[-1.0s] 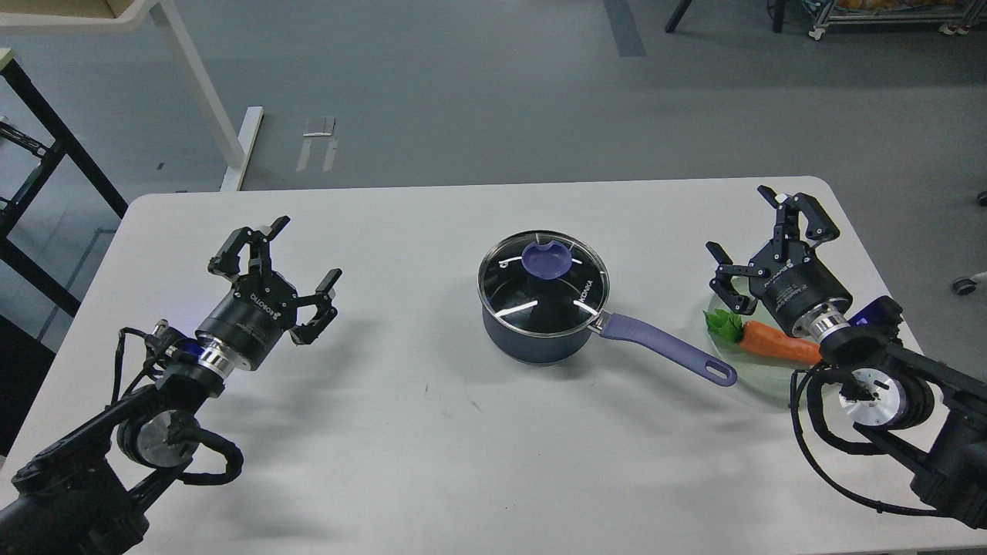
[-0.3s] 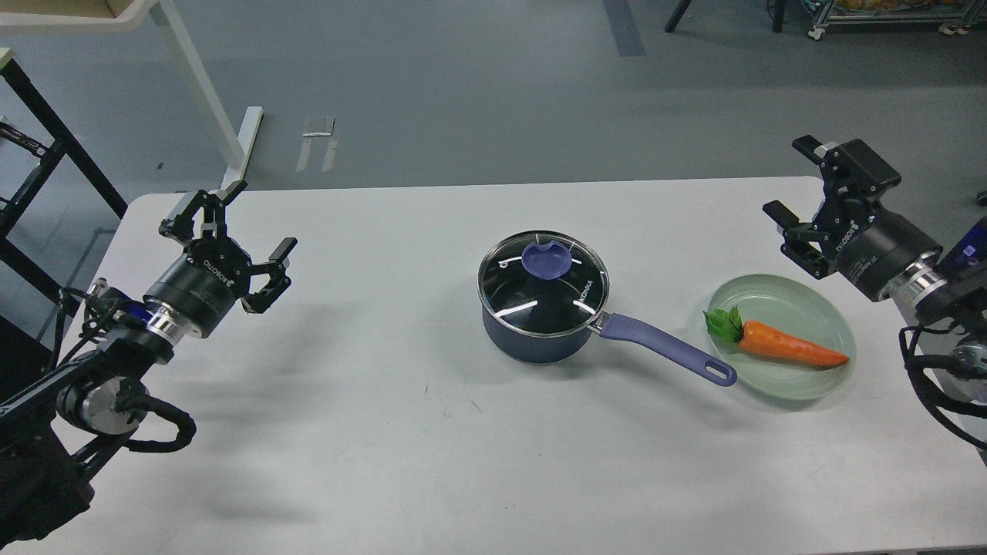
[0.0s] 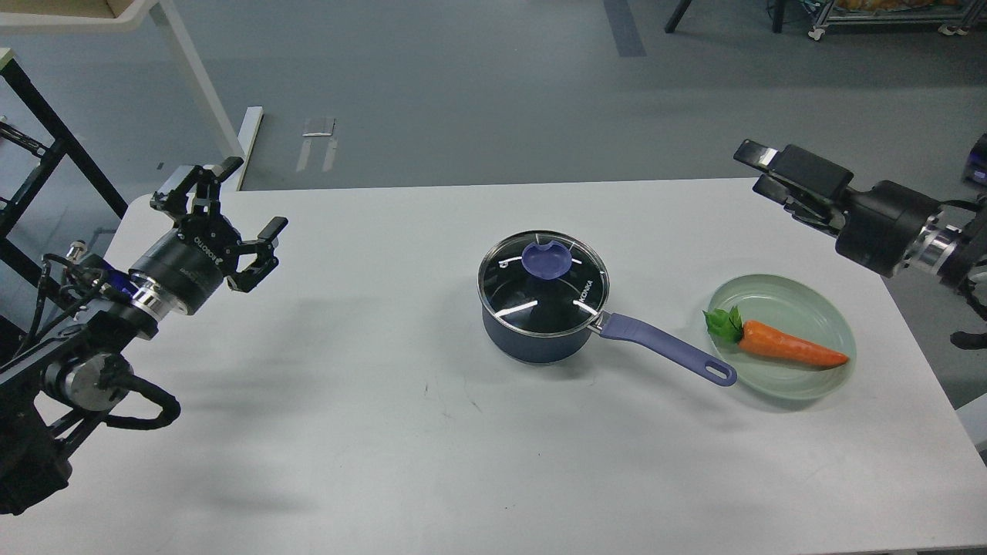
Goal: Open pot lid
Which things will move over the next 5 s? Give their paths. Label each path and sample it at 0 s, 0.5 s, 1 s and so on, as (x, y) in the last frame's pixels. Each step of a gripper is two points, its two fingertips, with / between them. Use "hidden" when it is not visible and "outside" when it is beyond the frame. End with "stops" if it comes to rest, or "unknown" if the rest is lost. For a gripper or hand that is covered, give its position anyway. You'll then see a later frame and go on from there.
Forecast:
glass lid with purple knob: (543, 284) (543, 284) (543, 284) (543, 284) (539, 289) (539, 290) (541, 290) (541, 290) (540, 290) (546, 286) (480, 234)
robot's left gripper: (234, 157)/(277, 212) (258, 141)/(299, 198) (266, 137)/(306, 194) (276, 138)/(315, 196) (347, 109)/(358, 164) (549, 243)/(512, 207) (594, 268)/(562, 212) (573, 286)/(543, 234) (568, 295)/(540, 248) (570, 283)/(555, 259) (513, 225)/(497, 199)
robot's right gripper: (730, 158)/(749, 184) (645, 324)/(675, 278) (648, 375)/(665, 334) (654, 365)/(662, 345) stops

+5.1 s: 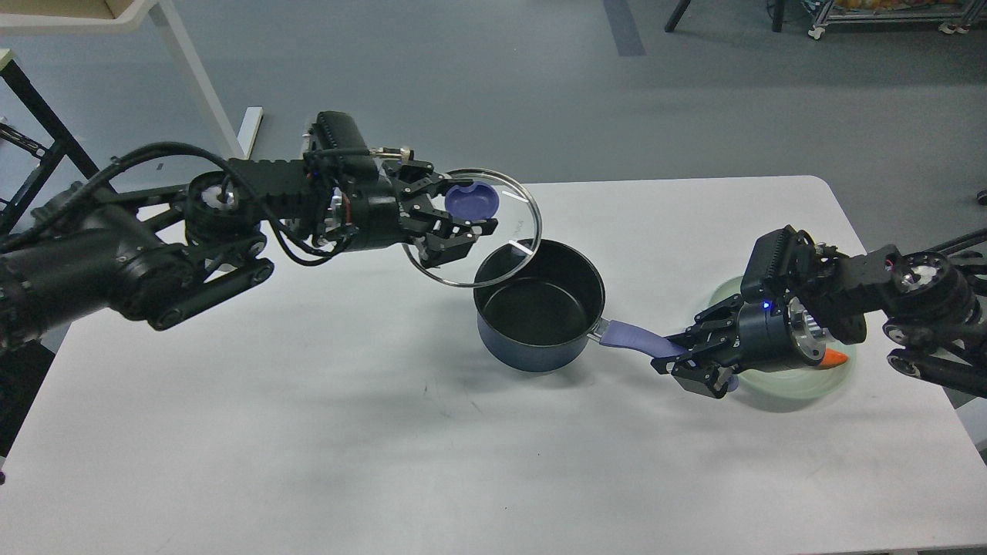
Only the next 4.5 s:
glass lid with purple knob: (472, 228) (318, 289) (282, 352) (271, 370) stops
robot's left gripper: (495, 221)/(478, 196) (325, 284)/(306, 258) (294, 348)/(274, 324) (280, 369)/(253, 340) (279, 366)/(241, 328) (311, 298)/(269, 280) (285, 196)/(253, 213) (219, 85)/(238, 145) (241, 144)/(274, 200) (231, 158)/(288, 203)
robot's right gripper: (657, 368)/(664, 350) (656, 366)/(664, 349) (656, 366)/(664, 349) (656, 367)/(664, 349) (656, 367)/(664, 348) (655, 371)/(667, 343) (667, 328)/(698, 284) (744, 123)/(761, 164) (764, 106)/(741, 168) (733, 139)/(697, 196)

